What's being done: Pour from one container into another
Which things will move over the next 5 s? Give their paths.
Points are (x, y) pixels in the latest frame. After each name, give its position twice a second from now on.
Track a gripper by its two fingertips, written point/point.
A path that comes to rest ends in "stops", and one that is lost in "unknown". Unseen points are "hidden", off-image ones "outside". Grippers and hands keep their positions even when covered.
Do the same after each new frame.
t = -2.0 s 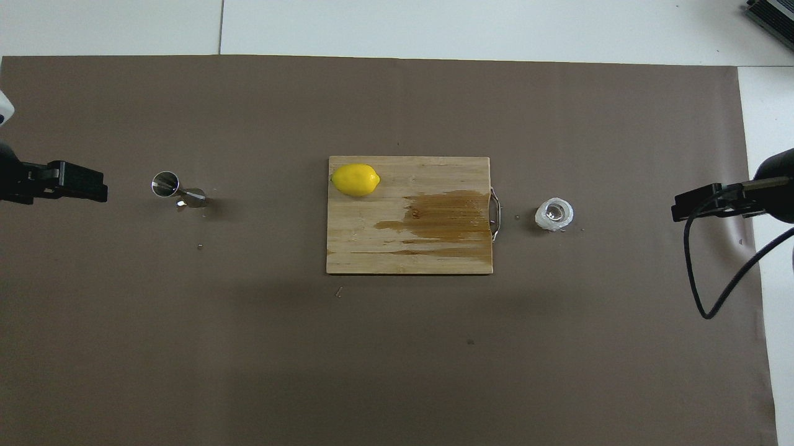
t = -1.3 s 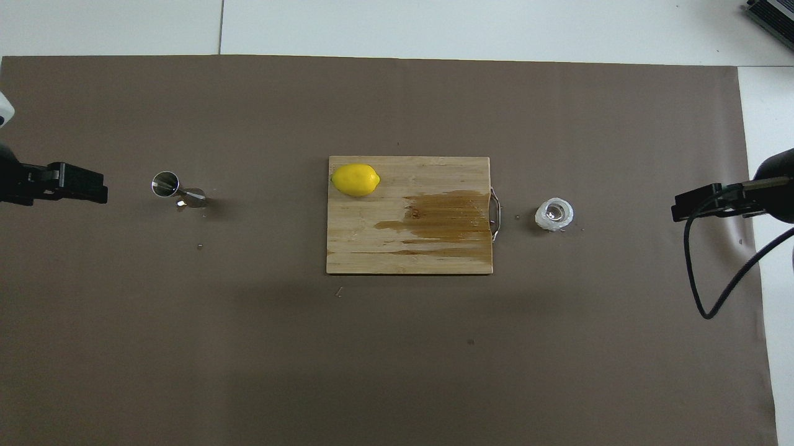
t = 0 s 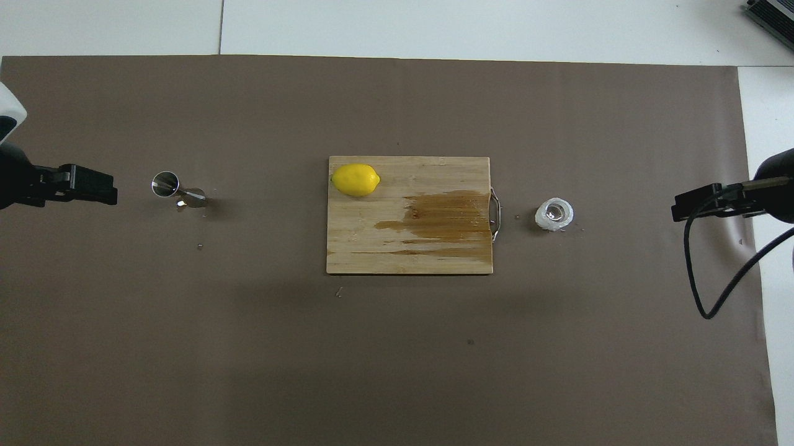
robot's left gripper: (109, 195)/(40, 197) (115, 203)/(51, 214) (129, 209)/(82, 229) (144, 222)/(107, 251) (150, 203)/(122, 247) (151, 175)/(130, 226) (151, 172)/(134, 220) (158, 168)/(145, 215) (160, 160)/(151, 207) (169, 164)/(160, 210) (171, 167)/(162, 213)

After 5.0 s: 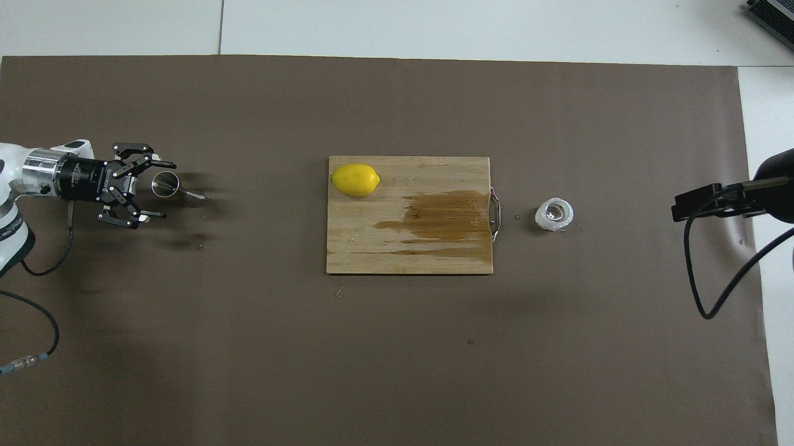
robot's left gripper: (172, 167)/(163, 213) (170, 166)/(163, 211) (174, 165)/(168, 210) (177, 168)/(171, 209) (174, 170)/(169, 209) (177, 171)/(172, 207) (174, 173)/(169, 206) (175, 174)/(171, 205) stops

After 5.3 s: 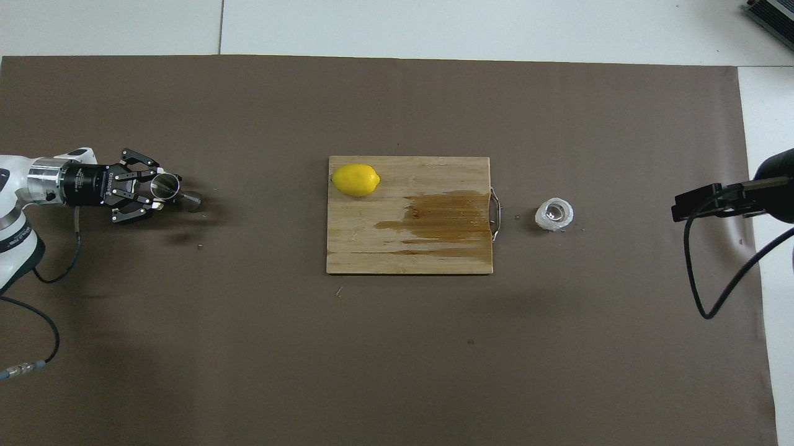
steel jigger: (175, 192) (179, 187) (217, 175) (270, 160) (314, 156) (396, 170) (408, 169) (426, 169) (433, 174) (437, 180) (443, 183)
robot's left gripper: (178, 176)/(175, 197) (185, 171)/(183, 193) (206, 162)/(203, 184) (279, 146)/(276, 168) (355, 142)/(354, 164) (404, 156)/(404, 178) (427, 156)/(427, 177) (434, 155)/(434, 176) (440, 161)/(437, 182) (444, 172)/(440, 191) (450, 174)/(446, 194)

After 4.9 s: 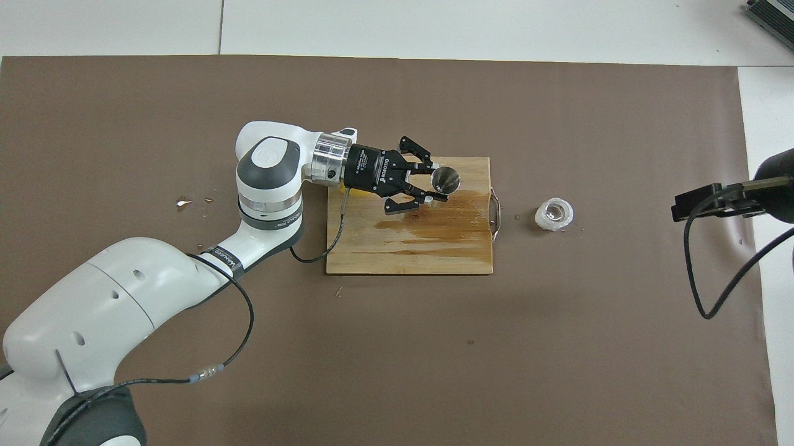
steel jigger: (443, 185) (443, 178) (427, 165) (435, 196) (437, 204) (442, 209) (439, 209) stops
robot's left gripper: (450, 176)/(446, 195) (445, 161)/(442, 181) (429, 160)/(429, 179) (440, 187)/(442, 205) (437, 192)/(441, 210) (444, 200)/(448, 216) (437, 201)/(441, 215) (435, 201)/(438, 214) (432, 195)/(438, 218) (422, 182)/(434, 227) (426, 177)/(438, 223)

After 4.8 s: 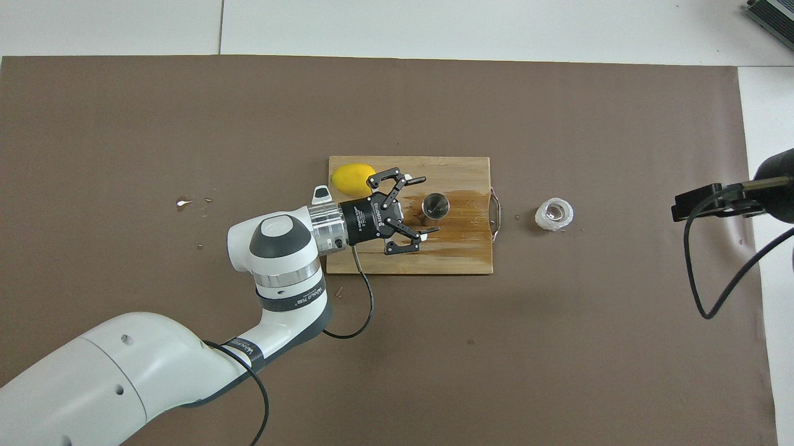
robot's left gripper: (422, 179)/(435, 224) (432, 172)/(444, 220) (416, 151)/(423, 205) (346, 151)/(335, 206) (299, 158)/(274, 204) (259, 170)/(215, 200) (186, 186)/(129, 203) (135, 207)/(72, 212) (118, 212)/(49, 216) (116, 215)/(46, 218) (106, 214)/(36, 219)
robot's right gripper: (746, 206)/(679, 211) (746, 206)/(679, 211) (746, 206)/(679, 211) (746, 206)/(679, 211) (746, 206)/(679, 211) (746, 206)/(679, 211) (747, 208)/(680, 212) (730, 214)/(668, 222) (693, 202)/(651, 237) (658, 187)/(644, 235) (608, 182)/(605, 226)

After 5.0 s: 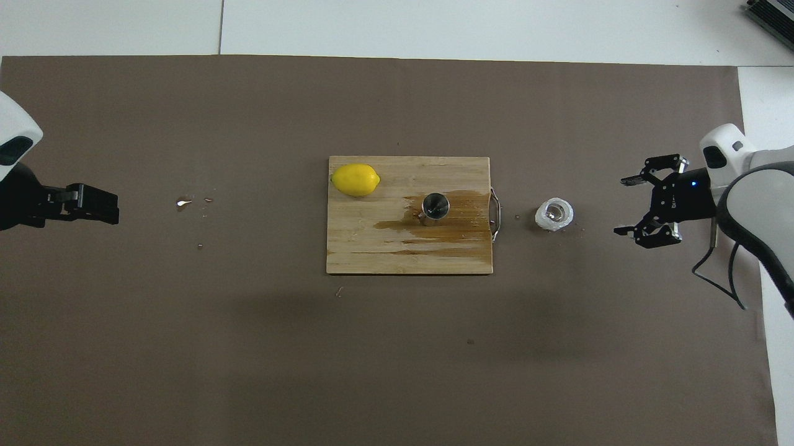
small clear glass: (553, 214) (553, 214) (553, 214) (553, 214) (553, 213) (554, 207) (523, 201) (485, 197) (468, 199) stops
robot's left gripper: (106, 214)/(36, 219) (102, 213)/(32, 218) (110, 205)/(42, 209) (110, 205)/(41, 210) (106, 205)/(38, 211) (95, 202)/(28, 211) (88, 200)/(20, 209) (80, 206)/(10, 216) (80, 213)/(10, 223) stops
robot's right gripper: (612, 181)/(607, 226) (575, 199)/(575, 240) (554, 199)/(555, 239) (545, 195)/(545, 236) (543, 202)/(543, 225) (535, 188)/(534, 210) (505, 190)/(500, 213) (486, 190)/(478, 213) (475, 191)/(468, 215) (479, 187)/(474, 212) (474, 183)/(469, 208)

